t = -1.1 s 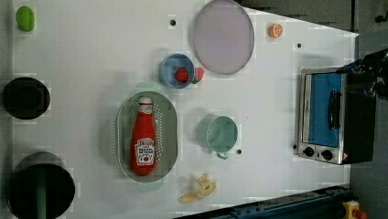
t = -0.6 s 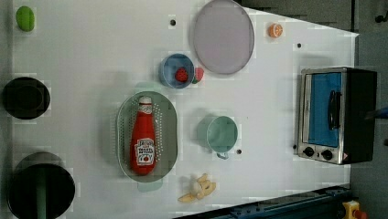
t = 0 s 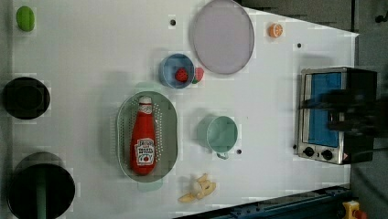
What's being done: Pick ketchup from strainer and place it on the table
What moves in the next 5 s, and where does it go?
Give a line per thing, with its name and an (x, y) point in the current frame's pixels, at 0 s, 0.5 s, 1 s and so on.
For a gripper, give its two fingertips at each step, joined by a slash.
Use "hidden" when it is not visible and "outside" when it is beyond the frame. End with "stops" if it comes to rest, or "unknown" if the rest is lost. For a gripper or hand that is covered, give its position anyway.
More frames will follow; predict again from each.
red ketchup bottle: (143, 139) (143, 139) (143, 139) (143, 139) (143, 138) (143, 138) (141, 135) (161, 141) (188, 132) (236, 98) (286, 74)
black robot gripper: (299, 105)/(328, 126) (227, 135)/(243, 153) (158, 162)/(163, 177) (141, 162)/(145, 173) (135, 158)/(138, 165) (132, 154)/(136, 161) (130, 151)/(134, 158) (146, 156)/(149, 163) (173, 148)/(177, 154) (222, 112)/(226, 117) (274, 83)/(279, 88)

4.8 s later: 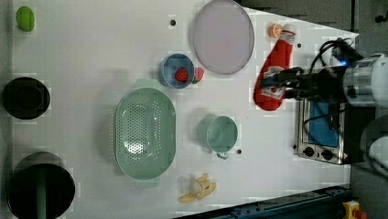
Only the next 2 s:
red ketchup bottle: (274, 71) (303, 78) (296, 89) (276, 101) (258, 111)
black robot gripper: (262, 81)/(267, 87) (291, 86)/(297, 90) (288, 94)/(297, 101) (271, 103)/(285, 114) (257, 111)/(275, 126)

